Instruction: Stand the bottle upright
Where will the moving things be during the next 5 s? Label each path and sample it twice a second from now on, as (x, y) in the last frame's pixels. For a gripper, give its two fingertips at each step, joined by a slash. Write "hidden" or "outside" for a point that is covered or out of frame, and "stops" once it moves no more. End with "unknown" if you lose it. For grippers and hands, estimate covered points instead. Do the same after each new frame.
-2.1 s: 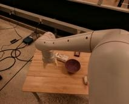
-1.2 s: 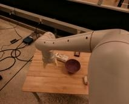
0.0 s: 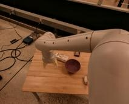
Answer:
white plastic bottle: (60, 57) (60, 57) (60, 57) (60, 57) (60, 57) (60, 57) (60, 57) (61, 57) (61, 56) (61, 54) (62, 53)
robot's right gripper: (45, 69)/(58, 68) (45, 69)/(58, 68) (46, 69)/(58, 68) (47, 68)/(58, 67) (48, 68)/(59, 67) (51, 67)/(61, 66) (54, 65)/(64, 64) (56, 62)/(66, 62) (57, 59)/(66, 59) (58, 57)/(67, 57) (58, 56)/(66, 55)

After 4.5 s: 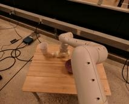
robot's right gripper: (58, 57)/(67, 57) (58, 56)/(66, 55) (59, 54)/(67, 53) (57, 50)/(67, 50) (55, 50)/(65, 52) (53, 53)/(63, 56) (54, 52)/(63, 57) stops

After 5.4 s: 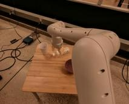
robot's right gripper: (54, 53)/(63, 57) (54, 52)/(64, 56) (55, 51)/(65, 52) (55, 52)/(65, 54) (55, 51)/(64, 53) (54, 51)/(63, 53) (54, 51)/(63, 53) (56, 51)/(64, 53) (56, 52)/(64, 53) (56, 52)/(64, 54) (56, 53)/(64, 55)

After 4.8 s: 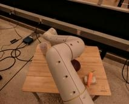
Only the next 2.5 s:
robot's right gripper: (56, 53)/(64, 54) (58, 54)/(66, 55) (60, 55)/(68, 56) (60, 54)/(67, 56) (61, 52)/(68, 55) (62, 51)/(70, 55)

